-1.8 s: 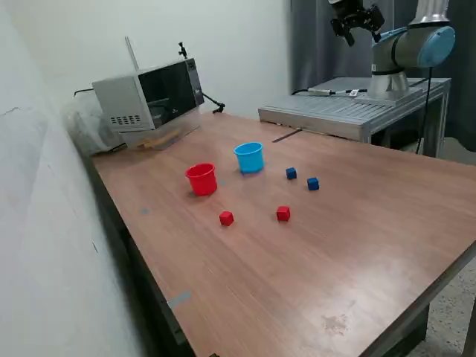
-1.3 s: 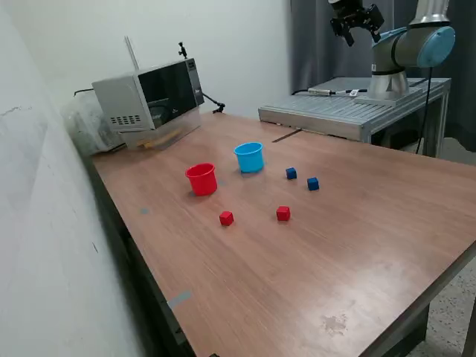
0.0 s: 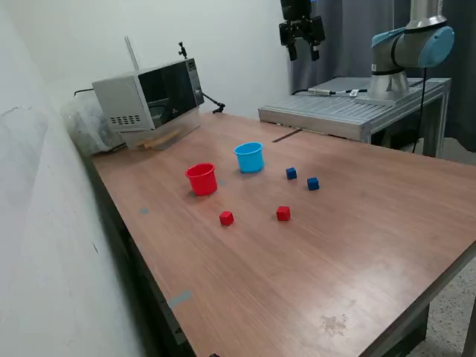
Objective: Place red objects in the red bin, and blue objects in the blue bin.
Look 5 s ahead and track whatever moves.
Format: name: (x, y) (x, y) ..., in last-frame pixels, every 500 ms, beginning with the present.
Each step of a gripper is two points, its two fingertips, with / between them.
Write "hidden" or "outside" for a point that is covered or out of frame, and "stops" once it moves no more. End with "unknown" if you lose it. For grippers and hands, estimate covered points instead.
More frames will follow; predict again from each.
small blue cube: (291, 173) (291, 173) (291, 173) (291, 173) (291, 173) (291, 173) (291, 173) (291, 173) (291, 173) (287, 167) (273, 151)
gripper: (295, 60)/(315, 60) (283, 95)/(299, 99) (282, 123)/(294, 128) (297, 149)/(309, 156) (302, 164)/(315, 172) (295, 164)/(307, 173) (286, 162)/(296, 172) (287, 164)/(297, 174) (290, 172)/(294, 176) (288, 171)/(288, 171) (275, 151)/(275, 151)

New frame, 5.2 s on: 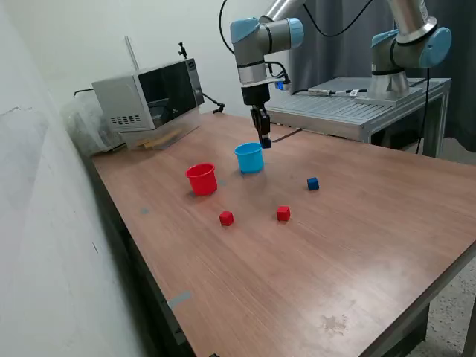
small blue cube: (266, 143) (257, 141) (249, 139) hidden hidden hidden hidden hidden hidden hidden hidden
small blue cube: (313, 184) (313, 184) (313, 184) (313, 184) (313, 184) (313, 184) (313, 184) (313, 184) (313, 184) (310, 180) (299, 163)
gripper: (264, 144)/(264, 144) (248, 136)/(248, 136) (246, 136)/(246, 136) (246, 129)/(248, 137) (269, 134)/(276, 142) (300, 139)/(312, 146) (307, 158)/(320, 166) (311, 172)/(325, 182) (310, 174)/(323, 185) (313, 182)/(313, 182) (303, 165)/(303, 165)

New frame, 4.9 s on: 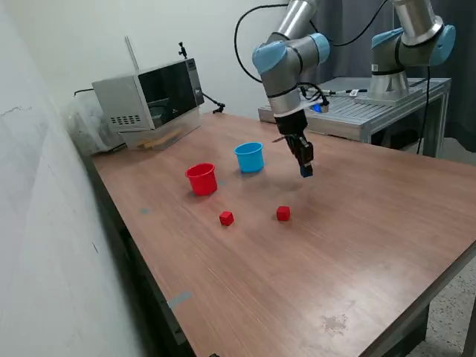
small blue cube: (306, 171) (271, 137) (251, 128) (246, 133) hidden hidden hidden hidden hidden hidden hidden
gripper: (308, 172)/(308, 172) (271, 136)/(271, 136) (251, 127)/(251, 127) (248, 134)/(248, 134) (246, 136)/(246, 136) (247, 130)/(255, 136) (255, 132)/(279, 133) (258, 162)/(288, 163) (266, 191)/(298, 193) (270, 205)/(302, 207) (269, 210)/(301, 212)

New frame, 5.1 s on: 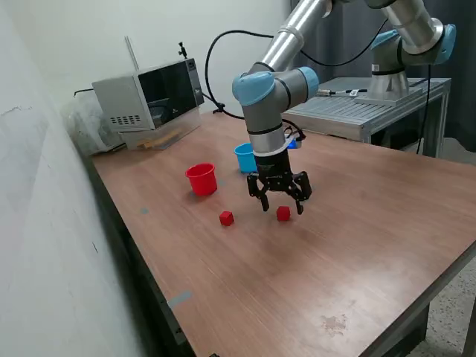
small red cube: (283, 213) (282, 213) (271, 194) (244, 181) (217, 167) (190, 154) hidden hidden hidden hidden hidden
gripper: (269, 210)/(301, 213) (284, 216)/(284, 216) (273, 197)/(273, 197) (225, 156)/(225, 156) (191, 143)/(191, 143) (191, 157)/(191, 157) (192, 161)/(192, 161) (187, 154)/(199, 161) (189, 155)/(206, 161) (202, 171)/(225, 177) (211, 198)/(235, 204)

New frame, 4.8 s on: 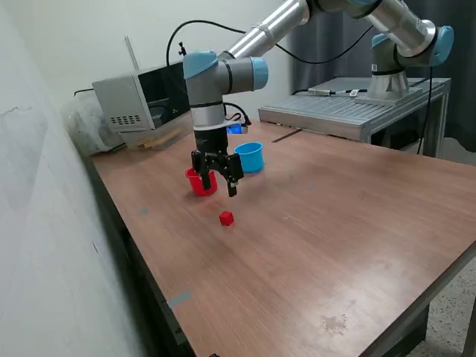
small red cube: (226, 218) (226, 218) (226, 218) (225, 218) (221, 209) (210, 175) (201, 153) (197, 153) hidden hidden hidden
gripper: (209, 190)/(233, 196) (213, 205)/(237, 211) (214, 210)/(237, 217) (225, 219)/(225, 219) (222, 210)/(222, 210) (214, 168)/(214, 168) (198, 152)/(198, 152) (199, 155)/(199, 155) (199, 159)/(199, 159) (190, 153)/(203, 159) (198, 148)/(211, 154)

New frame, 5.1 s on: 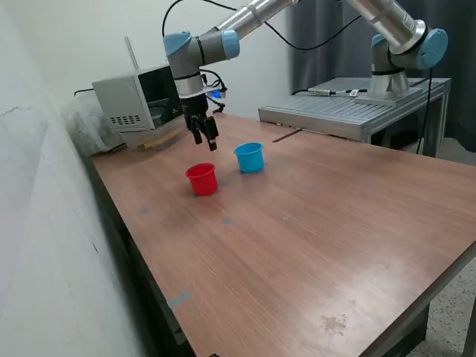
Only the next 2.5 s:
gripper: (201, 144)/(214, 149) (237, 110)/(251, 113) (284, 73)/(302, 72) (315, 49)/(336, 47) (316, 44)/(336, 42) (315, 43)/(335, 41)

